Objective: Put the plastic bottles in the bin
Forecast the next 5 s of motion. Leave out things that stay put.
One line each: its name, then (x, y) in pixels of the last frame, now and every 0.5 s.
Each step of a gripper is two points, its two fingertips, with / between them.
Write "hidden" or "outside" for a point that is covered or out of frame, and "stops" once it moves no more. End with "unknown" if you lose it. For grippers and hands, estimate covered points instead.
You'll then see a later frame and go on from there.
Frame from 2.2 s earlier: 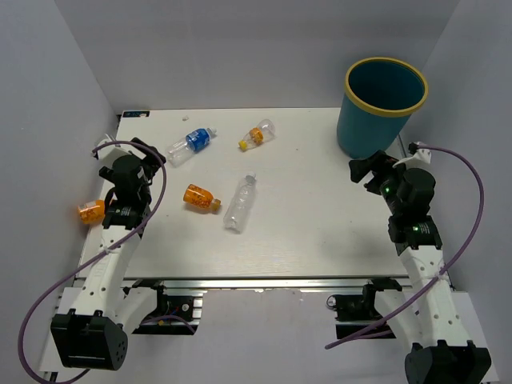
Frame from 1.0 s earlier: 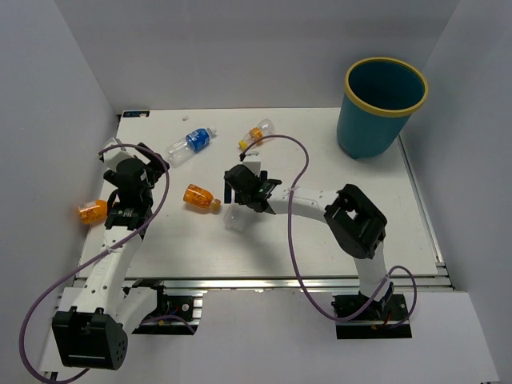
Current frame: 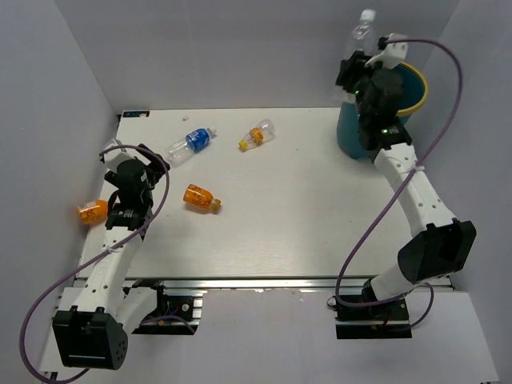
clear plastic bottle: (356, 57) (378, 38) hidden hidden hidden hidden hidden hidden hidden hidden hidden
orange bottle: (202, 198) (202, 198) (202, 198) (202, 198) (210, 199) (220, 203) (224, 205) (228, 209) (235, 209) (239, 214) (240, 214)
robot's left gripper: (137, 173)/(158, 156) (149, 172)/(170, 156) (150, 173)/(171, 158) (152, 176)/(172, 160) (185, 195)/(203, 179) (200, 204)/(218, 190) (207, 206)/(225, 192) (210, 207)/(226, 195) (217, 203)/(228, 194) (222, 202)/(229, 197) (222, 202)/(229, 197)
robot's right gripper: (342, 62)/(359, 64) (375, 58)/(397, 61) (380, 51)/(409, 55) (297, 106)/(320, 93) (285, 133)/(304, 122) (284, 144)/(302, 135) (286, 156)/(305, 149) (289, 156)/(309, 150) (269, 188)/(282, 171) (247, 217)/(249, 193) (235, 226)/(237, 204)

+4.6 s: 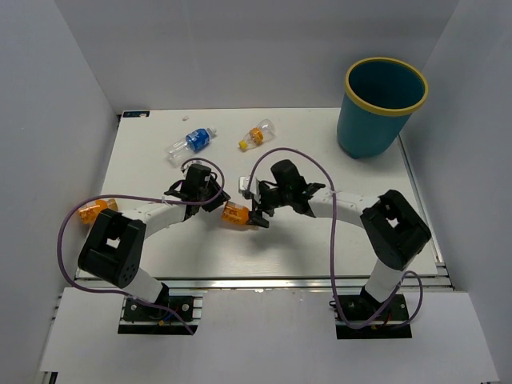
orange bottle: (240, 215) (241, 213) (253, 176) (346, 70) hidden hidden hidden hidden hidden hidden hidden
orange bottle: (96, 211) (96, 211) (96, 211) (96, 211) (96, 211) (96, 211) (96, 211) (96, 211) (97, 212) (110, 201) (206, 172)
robot's left gripper: (223, 202)/(229, 197) (222, 202)/(228, 198) (205, 189)/(223, 178) (161, 182)/(181, 164) (141, 192)/(158, 171) (129, 196)/(142, 172) (103, 209)/(108, 183) (96, 221)/(99, 195) (94, 226)/(97, 203) (99, 220)/(102, 202) (205, 159)/(220, 162)
robot's right gripper: (244, 223)/(244, 199) (235, 224)/(239, 204) (240, 200)/(247, 185) (346, 64)/(368, 60) (370, 81)/(396, 85) (349, 84)/(377, 79) (309, 142)/(332, 130) (305, 150)/(327, 138) (303, 150)/(324, 136) (299, 150)/(319, 135) (288, 164)/(304, 153)

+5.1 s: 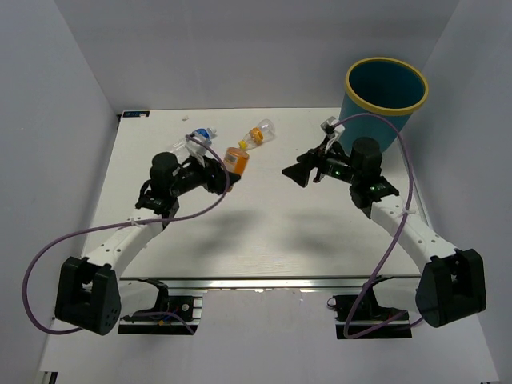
orange bottle: (234, 166) (261, 187) (261, 185) (302, 138) (366, 81) (371, 99) hidden hidden hidden hidden hidden
small clear bottle with yellow cap: (258, 135) (258, 135) (258, 135) (258, 135) (258, 135) (258, 135) (258, 135) (258, 135) (258, 135) (261, 134) (268, 144)
robot's left gripper: (227, 166)/(239, 175) (257, 187)/(264, 203) (256, 183)/(266, 204) (228, 158)/(250, 171) (215, 159)/(239, 166) (224, 146)/(246, 156) (237, 138)/(254, 150) (238, 135)/(254, 147) (242, 139)/(254, 148) (247, 147)/(254, 152) (259, 155)/(265, 161)
robot's right gripper: (282, 170)/(295, 158) (259, 192)/(267, 177) (257, 190)/(262, 179) (281, 141)/(294, 133) (377, 64)/(400, 67) (362, 79)/(389, 79) (324, 107)/(348, 98) (302, 149)/(322, 141) (307, 145)/(328, 138) (308, 155)/(329, 150) (275, 170)/(291, 164)

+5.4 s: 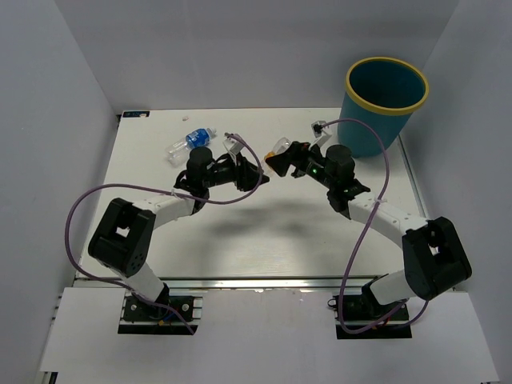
small clear bottle with yellow cap: (274, 155) (281, 153) (341, 100) (377, 81) hidden hidden hidden hidden hidden hidden hidden
clear bottle with blue label: (190, 146) (190, 146) (190, 146) (190, 146) (190, 146) (191, 146) (192, 144) (199, 131) (230, 131) (259, 147) (267, 157)
robot's left gripper: (265, 172)/(270, 179) (264, 169)/(275, 185) (250, 151)/(267, 165) (217, 136)/(240, 144) (202, 131)/(225, 139) (179, 132)/(202, 139) (180, 143)/(200, 151) (189, 152)/(202, 157) (221, 131)/(234, 140) (252, 160)/(261, 172) (264, 173)/(271, 186)
robot's right gripper: (267, 158)/(283, 156) (270, 149)/(284, 147) (330, 76)/(352, 79) (377, 59)/(402, 64) (371, 73)/(400, 75) (331, 108)/(353, 95) (321, 126)/(339, 114) (317, 132)/(334, 122) (281, 143)/(292, 131) (262, 156)/(269, 141) (258, 155)/(264, 141)

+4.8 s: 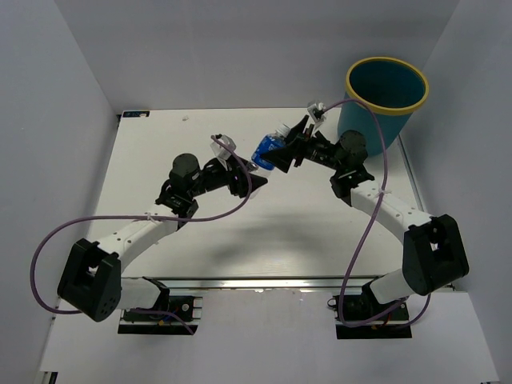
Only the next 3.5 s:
clear bottle with blue label: (266, 156) (270, 158) hidden hidden hidden hidden hidden (378, 104)
robot's left gripper: (259, 167)/(268, 180) (261, 170)/(272, 190) (232, 145)/(255, 155) (170, 151)/(194, 142) (171, 153)/(194, 144) (171, 154)/(194, 145) (165, 161)/(188, 151) (161, 164)/(184, 154)
robot's right gripper: (260, 153)/(267, 139) (258, 153)/(264, 142) (291, 117)/(303, 112) (376, 35)/(398, 39) (381, 55)/(407, 61) (392, 45)/(423, 51) (326, 135)/(349, 140) (316, 175)/(338, 178)

